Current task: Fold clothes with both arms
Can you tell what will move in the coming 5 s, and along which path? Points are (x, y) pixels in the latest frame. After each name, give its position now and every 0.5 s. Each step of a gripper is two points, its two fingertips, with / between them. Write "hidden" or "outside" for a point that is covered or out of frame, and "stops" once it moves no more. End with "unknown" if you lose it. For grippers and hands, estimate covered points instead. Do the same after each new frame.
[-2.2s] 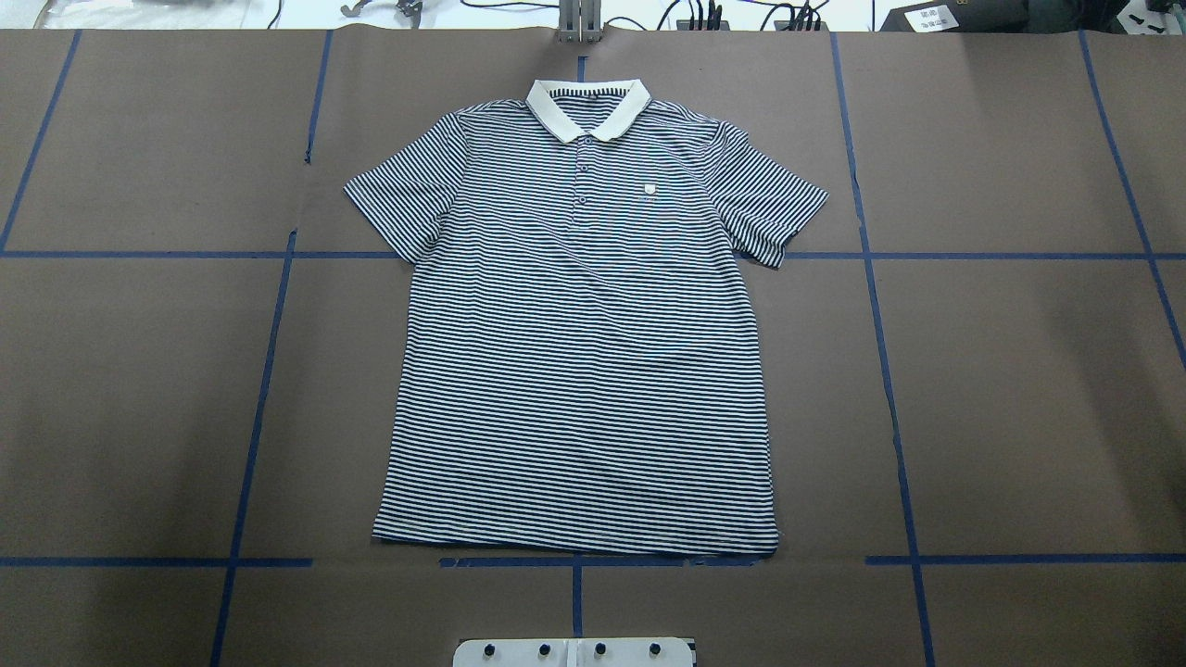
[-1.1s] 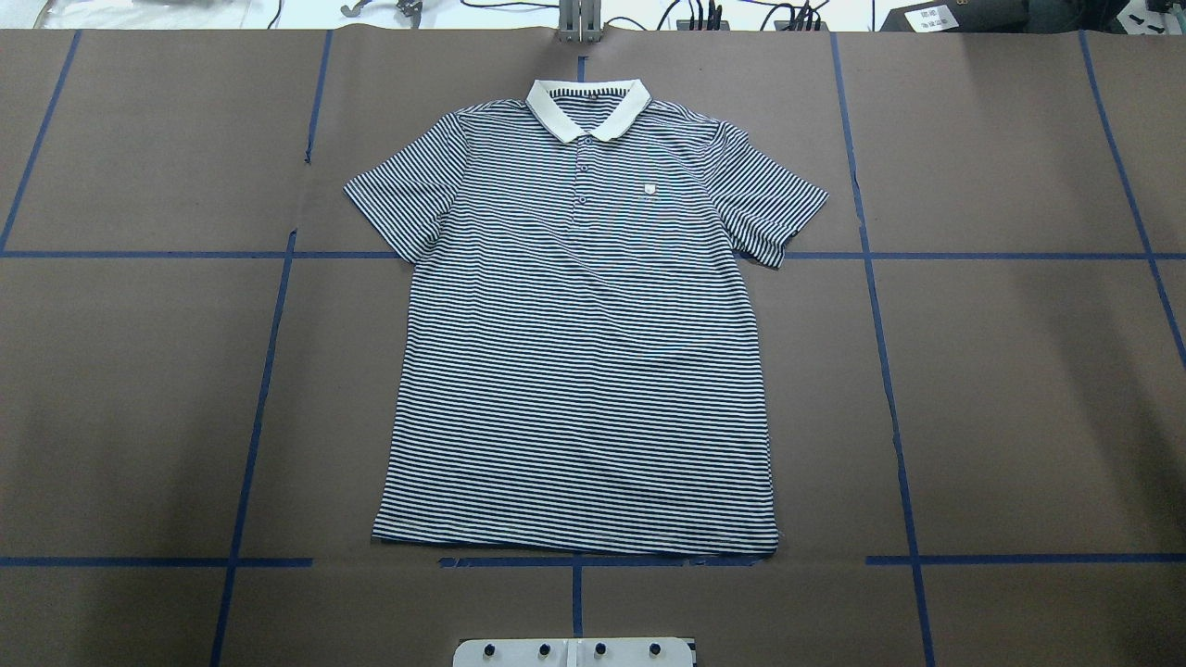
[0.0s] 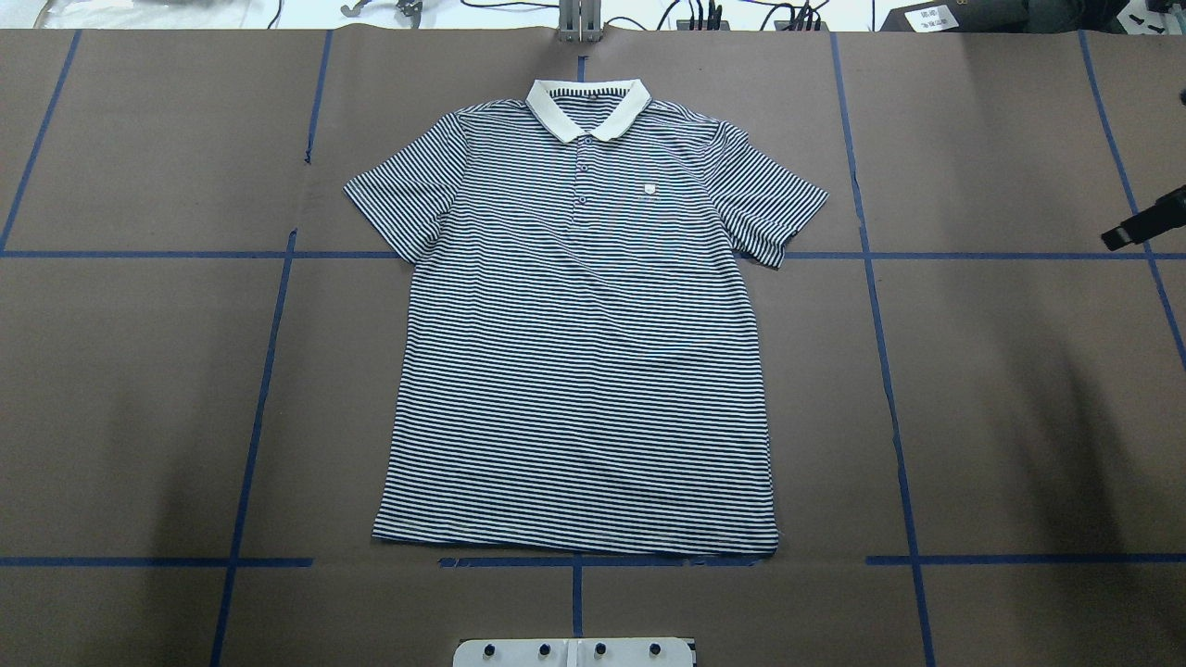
robot's left gripper: outside outside (61, 163)/(103, 178) (137, 167)/(181, 177) (143, 170)/(186, 179) stops
robot's right gripper: (1099, 243)/(1151, 216) (896, 204)/(954, 197) (824, 193)/(877, 198) (805, 189)/(854, 197) (801, 192)/(844, 198) (810, 198)/(832, 201) (820, 198)/(820, 198) (768, 176)/(768, 176) (663, 167)/(663, 167) (661, 152)/(661, 152) (666, 140)/(704, 152)

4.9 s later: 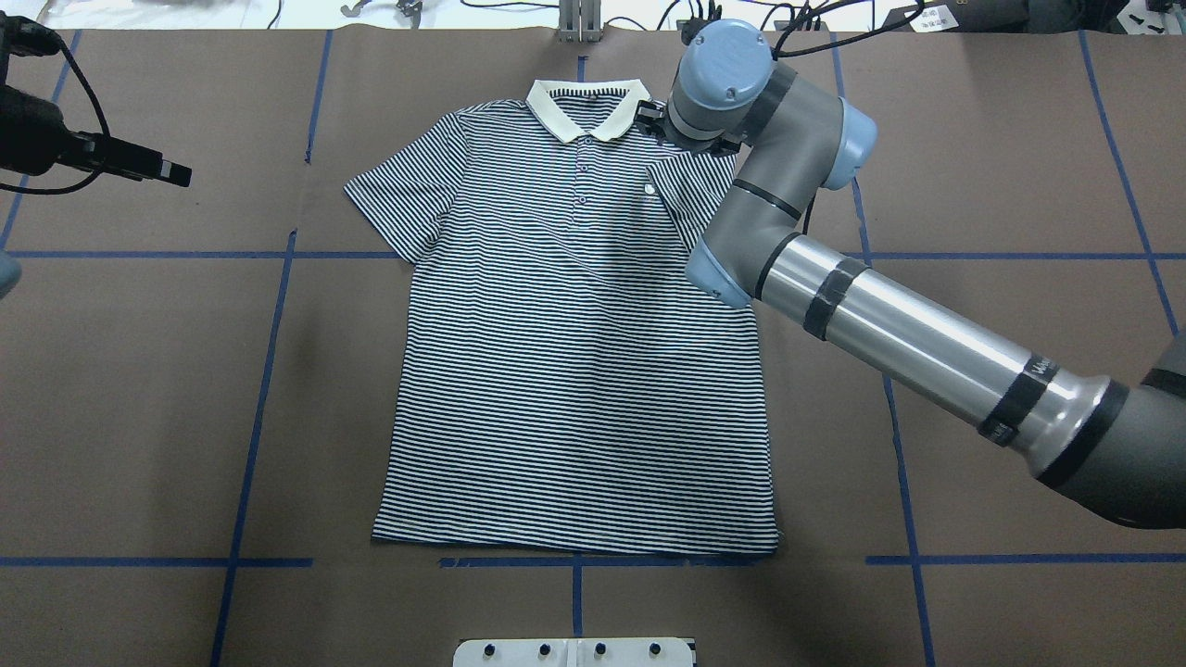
robot's left gripper: (147, 173)/(190, 180) (136, 153)/(185, 157) (133, 131)/(186, 134) (278, 153)/(331, 146) (328, 182)/(379, 175) (321, 184)/(369, 180) (333, 190)/(373, 187) (362, 188)/(363, 187) (389, 167)/(390, 167) (457, 161)/(457, 161) (478, 170)/(478, 170)
robot's right gripper: (662, 142)/(691, 151) (662, 132)/(722, 150) (675, 114)/(737, 127) (768, 89)/(830, 95) (844, 80)/(906, 82) (843, 85)/(905, 87) (844, 85)/(905, 87) (846, 88)/(908, 90) (843, 89)/(905, 90) (840, 90)/(901, 92) (835, 97)/(896, 98)

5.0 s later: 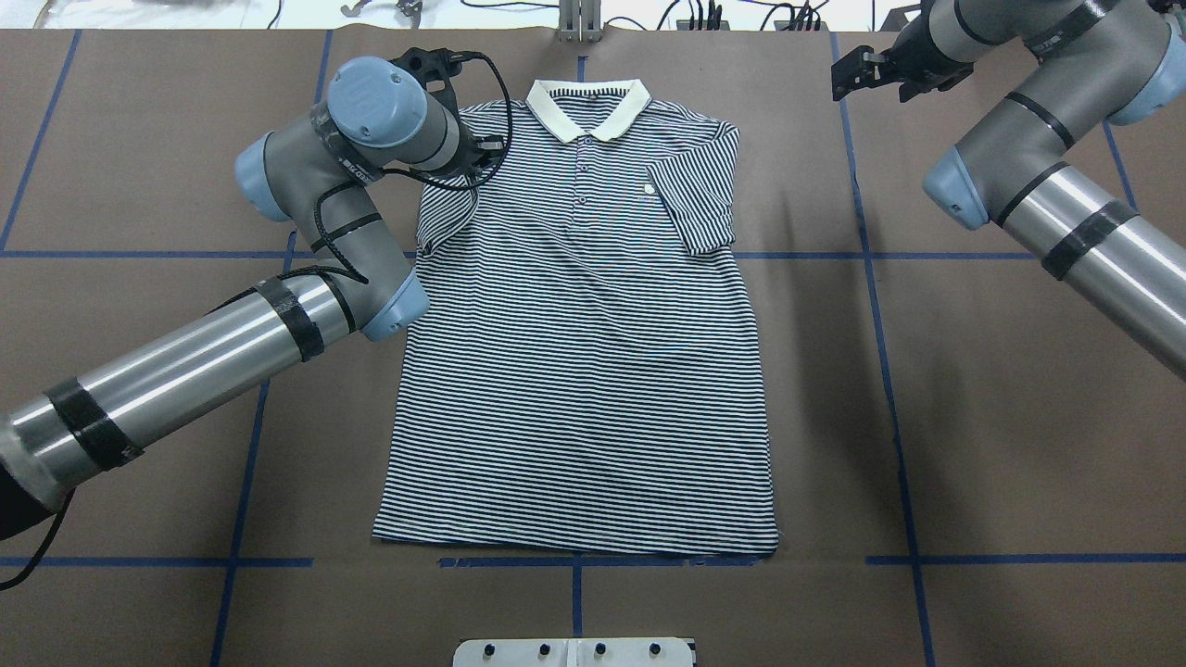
robot's left gripper: (478, 170)/(478, 170) (478, 165)/(495, 161) (448, 200)/(496, 188) (442, 233)/(485, 225) (454, 258)/(493, 256) (459, 266)/(498, 265) (457, 261)/(496, 260) (447, 262)/(487, 260) (440, 266)/(479, 265) (448, 289)/(488, 286) (404, 384)/(450, 376)
robot's right gripper: (835, 97)/(896, 98) (767, 126)/(828, 134) (710, 245)/(770, 268) (781, 353)/(838, 392) (790, 424)/(845, 471) (772, 473)/(827, 518) (748, 518)/(804, 559) (749, 532)/(788, 559) (769, 534)/(770, 535) (762, 525)/(763, 526) (756, 522)/(757, 522)

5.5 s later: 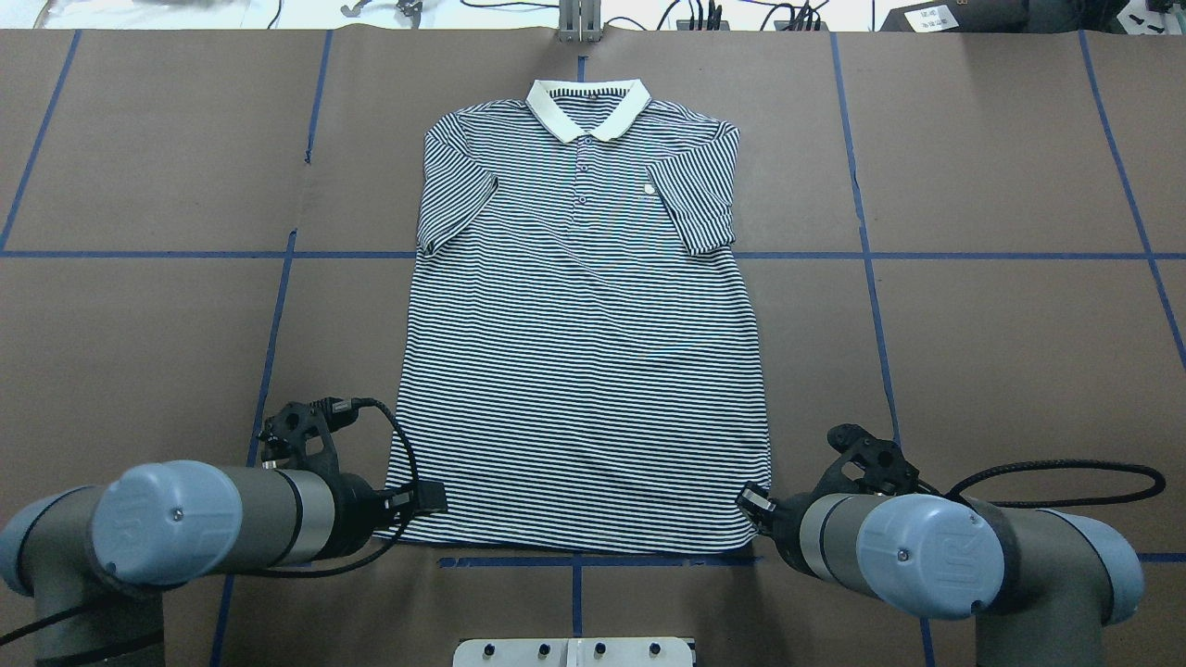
striped polo shirt: (580, 330) (580, 330) (580, 330) (580, 330) (580, 330) (580, 333) (588, 371) (587, 348) (582, 294) (578, 258) (578, 249)
robot's left gripper: (391, 514)/(445, 499) (391, 560)/(445, 543) (381, 551)/(433, 534) (370, 547)/(418, 531) (386, 523)/(387, 523) (391, 526)/(392, 525) (398, 593)/(400, 592) (411, 484)/(412, 483) (408, 279)/(409, 279) (388, 187)/(389, 187) (390, 175)/(391, 175)
robot's right gripper: (758, 523)/(760, 524) (760, 524)/(761, 525) (761, 522)/(762, 523) (761, 520)/(763, 521) (763, 517)/(764, 518) (760, 525)/(761, 525) (807, 574)/(808, 574) (786, 457)/(788, 458) (747, 292)/(748, 293) (757, 181)/(758, 181) (759, 167)/(760, 167)

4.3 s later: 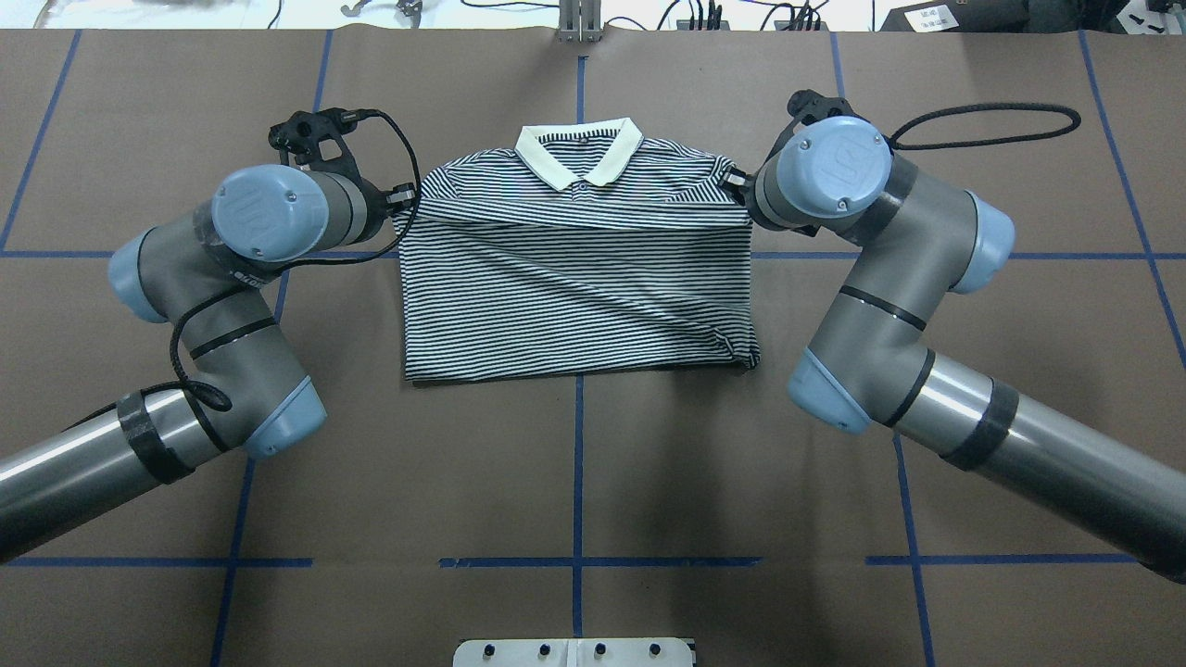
robot's left gripper: (390, 208)/(391, 207) (385, 177)/(386, 177) (399, 172)/(400, 172) (403, 172)/(404, 171) (402, 173)/(408, 171) (403, 166)/(420, 161) (387, 168)/(408, 162) (375, 177)/(397, 169) stops
robot's right gripper: (754, 210)/(755, 211) (760, 166)/(761, 167) (759, 170)/(760, 171) (759, 172)/(760, 173) (743, 166)/(751, 170) (723, 153)/(742, 162) (714, 205)/(752, 225) (706, 290)/(744, 313) (717, 300)/(753, 322) (730, 303)/(764, 324) (743, 317)/(749, 321)

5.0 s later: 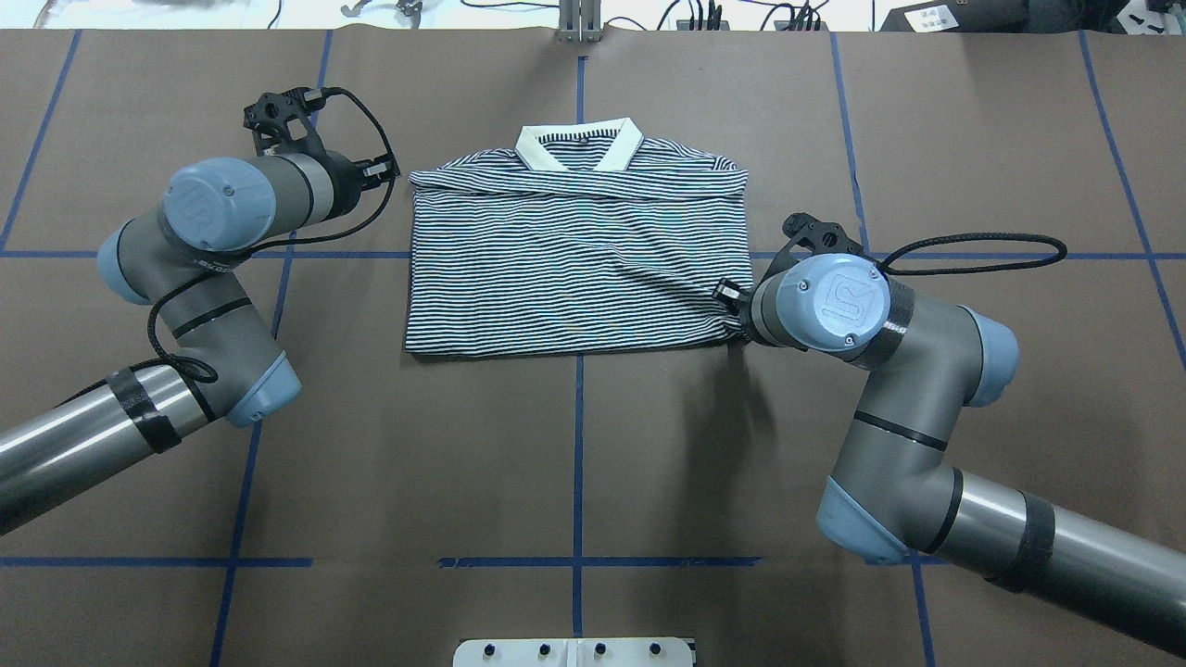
striped polo shirt: (578, 246) (601, 271) (644, 371) (654, 405) (664, 438) (673, 467) (673, 467) (673, 467) (673, 467) (660, 455) (573, 390)
robot's left gripper: (373, 178)/(397, 170) (374, 177)/(398, 169) (383, 173)/(407, 165) (440, 204)/(464, 191) (458, 315)/(487, 296) (460, 390)/(494, 368) (451, 423)/(488, 401) (452, 438)/(490, 418) (450, 435)/(481, 419) (448, 399)/(450, 398) (418, 231)/(420, 230)
robot's right gripper: (743, 317)/(748, 320) (767, 367)/(769, 368) (768, 556)/(769, 557) outside (756, 463)/(824, 511) (777, 325)/(845, 368) (780, 305)/(847, 348) (780, 305)/(847, 348) (781, 306)/(848, 349) (777, 306)/(844, 348) (767, 300)/(834, 343)

